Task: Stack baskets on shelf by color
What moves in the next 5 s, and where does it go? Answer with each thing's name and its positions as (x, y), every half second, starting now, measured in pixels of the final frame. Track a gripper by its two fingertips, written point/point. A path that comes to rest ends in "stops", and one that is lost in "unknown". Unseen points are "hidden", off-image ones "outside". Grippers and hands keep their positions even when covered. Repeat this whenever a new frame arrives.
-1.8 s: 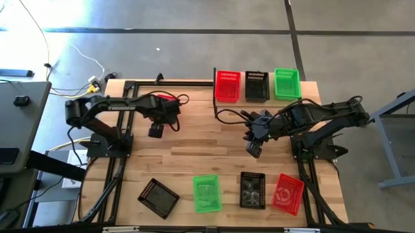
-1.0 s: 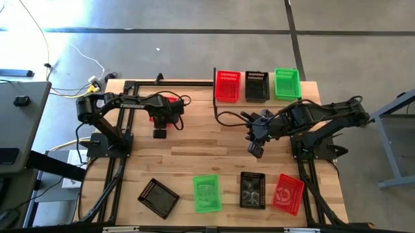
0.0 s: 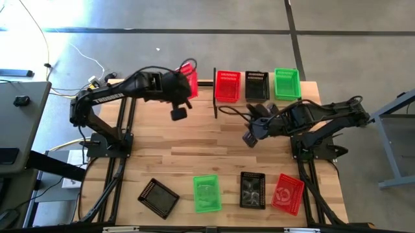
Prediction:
red plastic basket: (186, 82) (193, 65) (201, 49) (208, 39) (216, 55) (223, 71) (226, 77) (226, 77) (226, 80) (228, 87) (229, 87)
robot's left gripper: (186, 98)/(186, 98) (210, 76)/(210, 76) (211, 57)/(211, 57) (213, 59)/(213, 59) (221, 81)/(221, 81) (223, 89)/(223, 89) (223, 91)/(223, 91) (223, 92)/(223, 92) (224, 91)/(224, 92) stops
robot's right gripper: (245, 124)/(248, 121) (251, 95)/(254, 93) (259, 82)/(262, 80) stops

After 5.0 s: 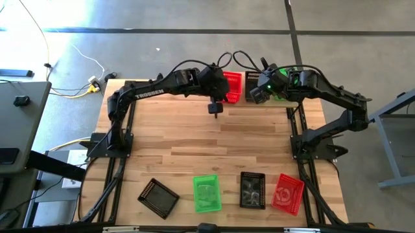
robot's left gripper: (225, 89)/(226, 94) (226, 94)/(226, 97) (225, 94)/(225, 94) (224, 96)/(224, 96) (224, 98)/(224, 98) (224, 96)/(224, 99) (220, 89)/(220, 96) (208, 96)/(208, 102) (201, 114)/(201, 120) (182, 130)/(182, 136) (176, 146)/(176, 153)
robot's right gripper: (262, 82)/(265, 80) (263, 83)/(266, 81) (263, 83)/(267, 81) (263, 83)/(267, 81) (263, 83)/(267, 81) (263, 83)/(267, 81) (260, 89)/(263, 87) (257, 98)/(259, 96) (253, 113)/(255, 111) (247, 141)/(248, 138) (243, 173)/(246, 166)

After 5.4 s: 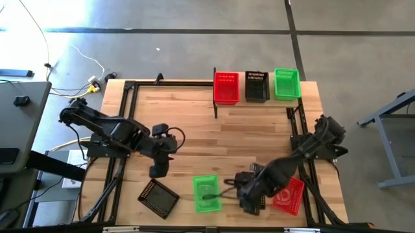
black plastic basket: (253, 190) (253, 190) (253, 190) (254, 190) (252, 183) (248, 150) (251, 110) (253, 100) (255, 91) (256, 85) (257, 85)
robot's left gripper: (174, 151)/(174, 158) (173, 153)/(173, 160) (173, 153)/(173, 160) (173, 153)/(173, 160) (174, 153)/(173, 160) (177, 139)/(178, 146) (179, 115)/(181, 122) (176, 101)/(178, 107) stops
robot's right gripper: (246, 196)/(247, 189) (249, 213)/(250, 205) (248, 212)/(249, 205) (251, 208)/(252, 206) (249, 202)/(249, 202) (246, 167)/(246, 167) (251, 121)/(251, 121) (260, 91)/(260, 91) (258, 95)/(258, 95) (259, 97)/(259, 97) (259, 96)/(259, 93)

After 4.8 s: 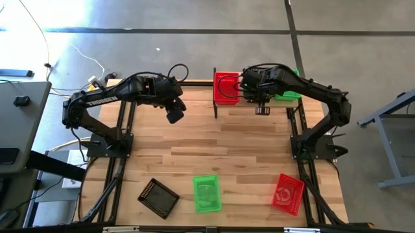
robot's left gripper: (175, 99)/(178, 104) (176, 101)/(179, 106) (176, 103)/(179, 108) (176, 105)/(179, 111) (174, 124)/(175, 130) (162, 144)/(162, 150) (161, 152)/(162, 158) (185, 158)/(185, 165) (198, 165)/(198, 171) (201, 172)/(201, 178) (200, 175)/(200, 179)
robot's right gripper: (259, 96)/(259, 96) (257, 96)/(258, 91) (260, 96)/(262, 91) (260, 95)/(262, 90) (250, 107)/(253, 102) (246, 126)/(249, 122) (235, 141)/(239, 137) (233, 153)/(237, 148) (233, 163)/(236, 158) stops

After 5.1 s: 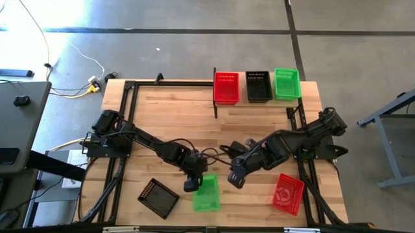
green plastic basket: (206, 193) (207, 194) (209, 177) (211, 172) (211, 169) (212, 167) (216, 163) (224, 155) (231, 144) (250, 111) (278, 89)
robot's left gripper: (200, 176)/(200, 178) (200, 180)/(200, 180) (201, 165)/(201, 165) (203, 160)/(203, 160) (203, 159)/(203, 159) (203, 157)/(203, 157) (203, 153)/(204, 157) (210, 139)/(211, 145) (210, 128)/(212, 133) (210, 122)/(211, 128) (209, 115)/(211, 120)
robot's right gripper: (231, 169)/(234, 163) (228, 184)/(229, 178) (221, 194)/(220, 188) (218, 191)/(217, 184) (219, 188)/(219, 182) (219, 182)/(219, 182) (220, 181)/(220, 181) (227, 176)/(227, 176) (233, 163)/(233, 163) (247, 129)/(247, 129) (275, 108)/(275, 108)

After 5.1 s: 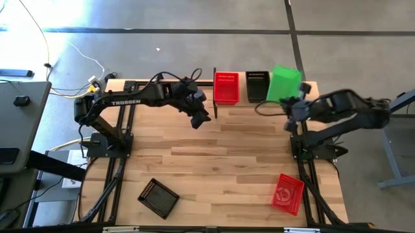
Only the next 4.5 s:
green plastic basket: (284, 85) (291, 80) (294, 78) (289, 78) (290, 74) (290, 77) (289, 79) (287, 81) stops
robot's right gripper: (280, 104)/(280, 104) (293, 94)/(293, 94) (294, 95)/(294, 95) (287, 94)/(287, 94) (287, 89)/(287, 89) (291, 91)/(291, 91) (288, 92)/(288, 92) (287, 92)/(287, 92) (288, 94)/(288, 90) (287, 97)/(289, 92)

